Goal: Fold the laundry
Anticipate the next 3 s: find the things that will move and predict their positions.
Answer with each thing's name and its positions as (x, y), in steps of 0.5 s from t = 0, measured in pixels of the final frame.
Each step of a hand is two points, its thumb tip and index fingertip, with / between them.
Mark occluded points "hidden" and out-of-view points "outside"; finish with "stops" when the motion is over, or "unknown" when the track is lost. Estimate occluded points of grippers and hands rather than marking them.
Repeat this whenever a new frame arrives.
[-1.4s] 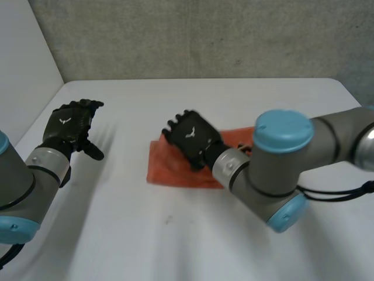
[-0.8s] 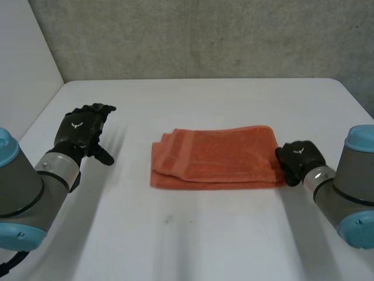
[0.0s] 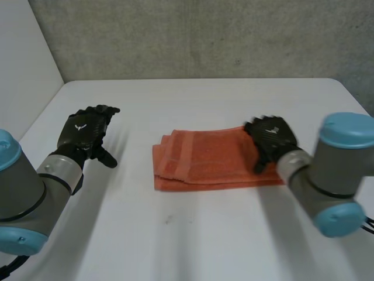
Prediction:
orange towel: (219, 159) (219, 159) (219, 158) (202, 159) (189, 160) stops
left robot hand: (115, 165)/(119, 110) (119, 167)/(124, 112) (119, 167)/(124, 112) (141, 155)/(148, 100) (168, 159)/(174, 108) (153, 162)/(153, 111) (102, 80)/(96, 5)
right robot hand: (257, 172)/(245, 128) (279, 176)/(275, 156) (283, 163)/(280, 150) (235, 158)/(223, 123) (204, 159)/(190, 111) (226, 155)/(217, 108) (290, 76)/(293, 5)

